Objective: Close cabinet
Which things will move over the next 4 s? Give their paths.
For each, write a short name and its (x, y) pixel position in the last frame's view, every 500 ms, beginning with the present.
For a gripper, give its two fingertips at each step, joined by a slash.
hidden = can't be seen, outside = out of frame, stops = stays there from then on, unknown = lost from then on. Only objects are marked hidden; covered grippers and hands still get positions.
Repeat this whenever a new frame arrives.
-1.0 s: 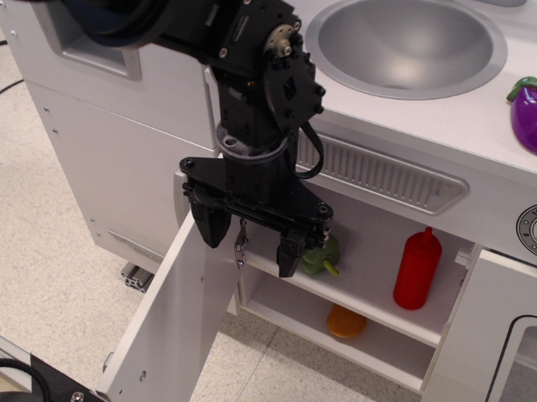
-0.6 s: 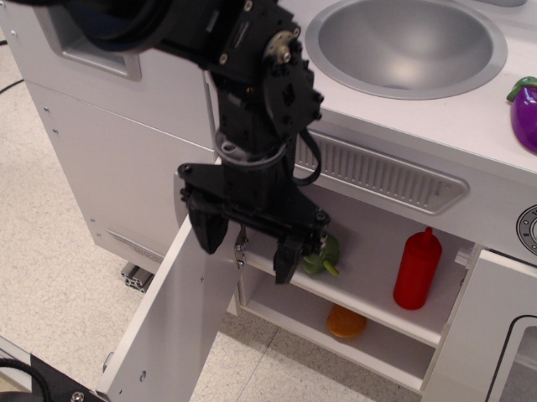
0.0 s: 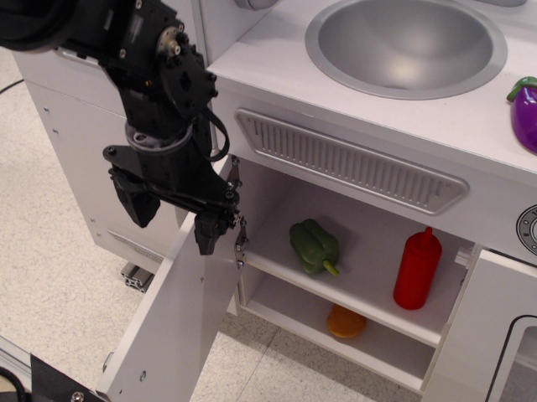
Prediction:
white cabinet door with grey handle: (179, 319) (191, 320) (243, 322) (272, 318) (287, 312) (303, 303) (323, 285) (338, 263) (340, 258)
black robot gripper: (142, 226)/(206, 254) (172, 263)/(235, 286) (224, 301)/(293, 323) (237, 319)/(305, 345) (225, 324)/(288, 357) (226, 323)/(286, 361) (283, 301)/(345, 330) (325, 278)/(387, 300) (316, 292)/(377, 319)

